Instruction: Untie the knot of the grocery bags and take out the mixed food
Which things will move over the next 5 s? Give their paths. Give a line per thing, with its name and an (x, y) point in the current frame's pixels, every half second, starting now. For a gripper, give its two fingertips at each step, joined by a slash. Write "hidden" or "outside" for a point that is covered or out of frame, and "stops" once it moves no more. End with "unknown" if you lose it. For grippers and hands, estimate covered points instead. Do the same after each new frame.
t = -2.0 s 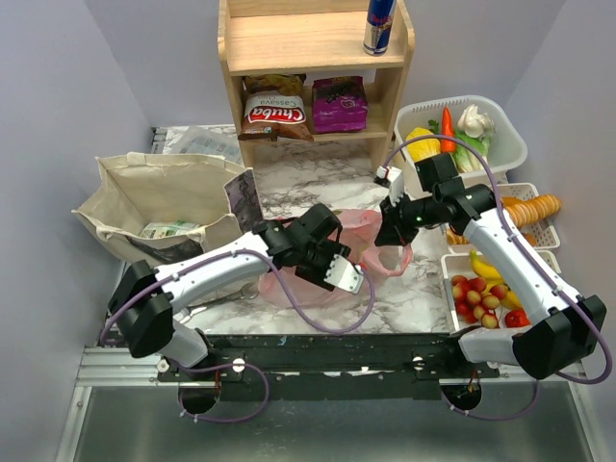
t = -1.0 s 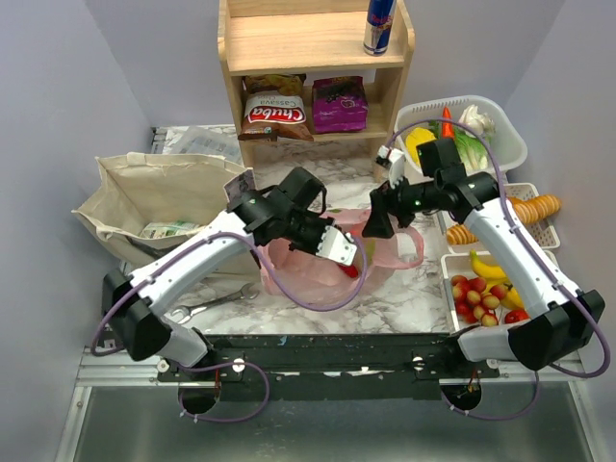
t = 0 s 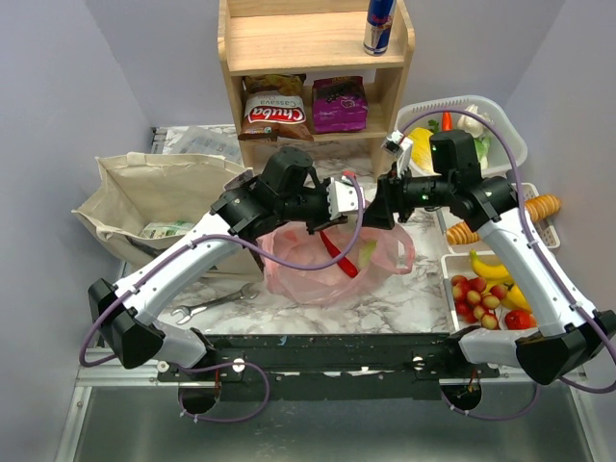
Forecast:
pink plastic bag: (337, 258) (337, 259) (337, 259) (337, 259) (337, 259) (337, 259) (340, 259) (346, 257) (349, 256) (347, 254) (345, 251)
white mushroom: hidden hidden hidden (429, 137) (442, 127) hidden hidden hidden hidden hidden hidden
red chili pepper: (338, 255) (338, 255) (338, 255) (338, 255) (338, 255) (338, 255) hidden hidden hidden hidden (364, 207)
robot's left gripper: (347, 213)/(348, 219) (353, 206)/(354, 213) (355, 183)/(364, 227) (329, 173)/(342, 217) (336, 216)/(337, 248) (338, 265)/(334, 275) (341, 266)/(334, 282) (356, 256)/(342, 279) (337, 274)/(336, 276) (355, 258)/(354, 263) (377, 205)/(378, 209)
robot's right gripper: (357, 221)/(367, 211) (358, 213)/(365, 208) (363, 199)/(365, 198) (429, 150)/(432, 151) (447, 134)/(457, 138) (414, 165)/(431, 164) (391, 231)/(404, 215) (396, 249)/(396, 249) (413, 262)/(413, 262) (406, 254)/(410, 250) (392, 197)/(412, 178)

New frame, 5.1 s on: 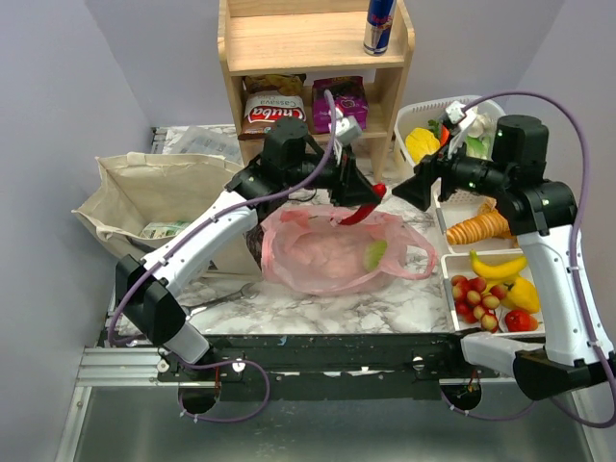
red chili pepper: (364, 207) (381, 171) (392, 164) (468, 120) (461, 134) (455, 138) (453, 139) (453, 139) (453, 139) (453, 139) hidden
round green cabbage: (372, 256) (372, 256) (372, 256) (372, 256) (372, 256) (372, 254) (375, 256) hidden hidden (357, 266) (352, 262)
robot's left gripper: (379, 194)/(381, 198) (393, 148)/(395, 150) (385, 140)/(396, 148) (345, 191)/(348, 234) (346, 239)/(339, 276) (363, 256)/(356, 273) (374, 250)/(363, 273) (387, 242)/(372, 271) (378, 255)/(371, 268) (347, 271)/(343, 282) (338, 264)/(334, 277)
robot's right gripper: (393, 189)/(413, 169) (381, 175)/(395, 158) (384, 166)/(388, 163) (463, 118)/(470, 120) (447, 128)/(473, 131) (404, 208)/(425, 194) (403, 231)/(420, 222) (395, 238)/(403, 235) (390, 247)/(396, 244) (390, 255)/(397, 252) (380, 220)/(400, 212)

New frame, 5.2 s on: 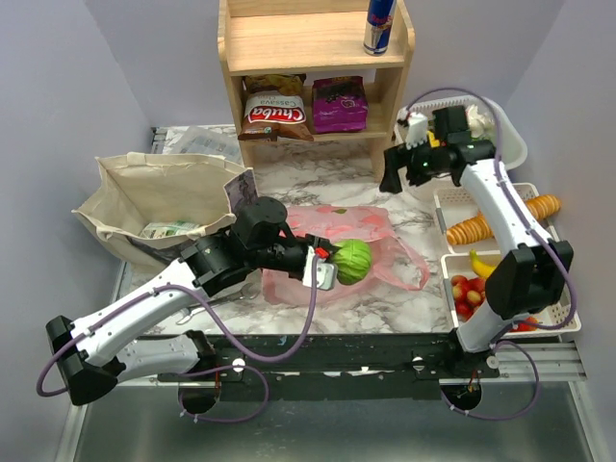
pink plastic bag: (342, 255) (337, 259) (336, 260) (336, 260) (336, 260) (336, 260) (336, 260) (336, 264) (336, 273) (342, 275) (359, 270)
beige canvas tote bag: (171, 212) (171, 212) (171, 212) (171, 212) (171, 212) (171, 212) (171, 216) (167, 245) (163, 268) (175, 265) (201, 267)
round green cabbage: (350, 261) (352, 199) (361, 183) (395, 168) (468, 128) (459, 141) (452, 152) hidden (450, 155) stops
green and white chip bag: (170, 234) (170, 234) (170, 234) (170, 234) (170, 234) hidden hidden hidden hidden hidden (204, 277)
orange candy bag: hidden hidden hidden hidden hidden hidden hidden (210, 244) hidden (226, 259) (252, 253)
robot's left gripper: (342, 255)/(339, 270) (339, 185)/(343, 200) (352, 182)/(355, 198) (342, 175)/(350, 220) (325, 200)/(329, 243) (224, 163)/(251, 195) (165, 206)/(191, 222) (218, 258)/(232, 284) (208, 256)/(231, 287) (194, 240)/(221, 267) (240, 271)/(250, 303)
robot's right gripper: (382, 187)/(407, 177) (382, 180)/(393, 169) (360, 203)/(371, 193) (387, 182)/(388, 181) (467, 137)/(471, 138) (464, 138)/(489, 146) (386, 124)/(411, 115) (284, 192)/(299, 165) (234, 248)/(245, 215) (238, 225)/(238, 224) (278, 219)/(279, 218)

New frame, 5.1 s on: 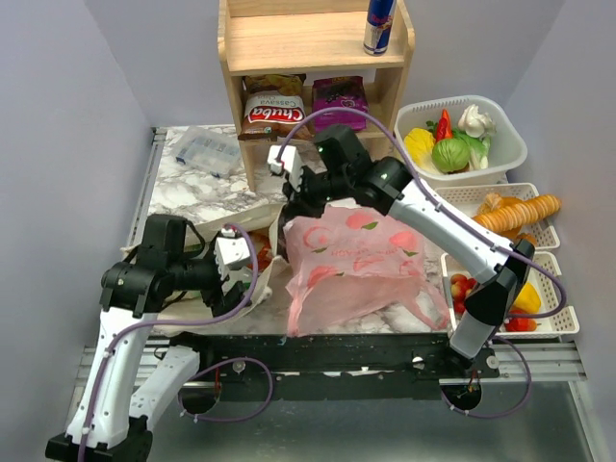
pink plastic bag: (361, 269) (373, 263) stops
beige canvas tote bag: (204, 268) (214, 250) (217, 245) (217, 249) (219, 249) (218, 243) (218, 239) stops
green and white chip bag: (204, 277) (221, 269) hidden (223, 260) (216, 248) (223, 211) (242, 201) (253, 205) (284, 183) (326, 147) (345, 125)
orange candy bag: (255, 252) (258, 247) (260, 245) (258, 238) (249, 261) (240, 261) stops
robot's left gripper: (243, 269)/(252, 301) (213, 252)/(220, 287) (232, 246)/(231, 279) (228, 259)/(228, 263) (226, 227)/(230, 236) (227, 188)/(233, 200) (247, 174)/(251, 188) (275, 189)/(275, 204) (252, 144)/(267, 197) (211, 96)/(248, 140) (208, 109)/(245, 149)
robot's right gripper: (285, 211)/(285, 209) (284, 204)/(284, 203) (282, 207)/(282, 205) (282, 199)/(283, 198) (284, 195)/(284, 193) (276, 180)/(290, 150) (299, 188)/(303, 138) (284, 218)/(277, 176) (303, 188)/(305, 177) (364, 136)/(378, 123) (343, 140)/(355, 128)

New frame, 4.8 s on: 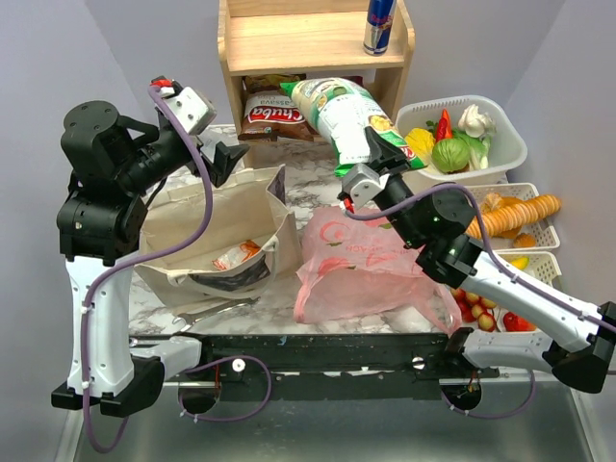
green and white chip bag: (350, 125) (336, 126) (313, 124) (295, 112) (290, 103) (288, 100) (288, 100) (295, 99) (297, 100) stops
robot's left gripper: (211, 103)/(247, 143) (209, 111)/(246, 150) (211, 115)/(247, 153) (210, 116)/(247, 154) (206, 122)/(243, 161) (204, 129)/(241, 166) (205, 131)/(242, 168) (205, 132)/(241, 168) (213, 173)/(234, 207) (243, 251)/(242, 286) (247, 258)/(245, 271)
robot's right gripper: (351, 141)/(364, 128) (334, 144)/(345, 131) (307, 147)/(314, 134) (290, 126)/(298, 113) (277, 111)/(283, 100) (272, 96)/(278, 85) (263, 111)/(273, 87) (261, 118)/(275, 85) (265, 132)/(286, 89) (288, 168)/(311, 131) (311, 165)/(339, 130)

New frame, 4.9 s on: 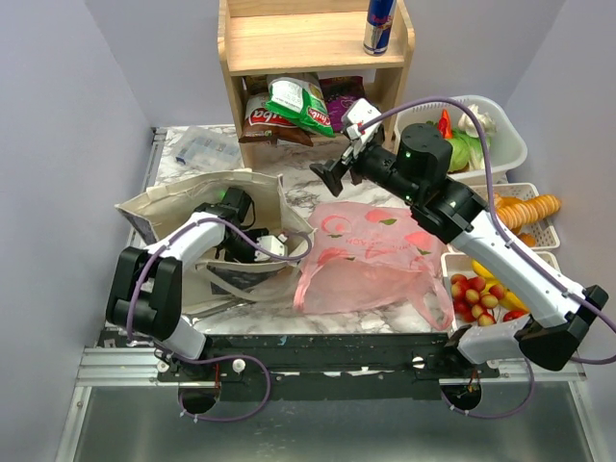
orange candy bag: hidden (239, 244) (260, 229) (284, 214) (299, 244) (300, 225) (315, 200) (321, 213) (318, 205) (335, 191) (394, 133)
robot's left gripper: (247, 254)/(244, 275) (239, 250)/(239, 251) (234, 196)/(235, 197) (279, 217)/(279, 219) (299, 238)/(297, 244) (262, 185)/(274, 229) (295, 178)/(301, 224) (311, 213)/(311, 215) (309, 207)/(309, 208) (305, 178)/(305, 207) (281, 161)/(289, 198)
robot's right gripper: (310, 165)/(338, 130) (309, 175)/(335, 142) (299, 186)/(318, 149) (317, 218)/(321, 168) (306, 256)/(299, 225) (311, 219)/(313, 212) (326, 213)/(328, 207) (329, 226)/(335, 200) (337, 229)/(347, 202) (351, 205)/(353, 203) (394, 147)/(395, 148)

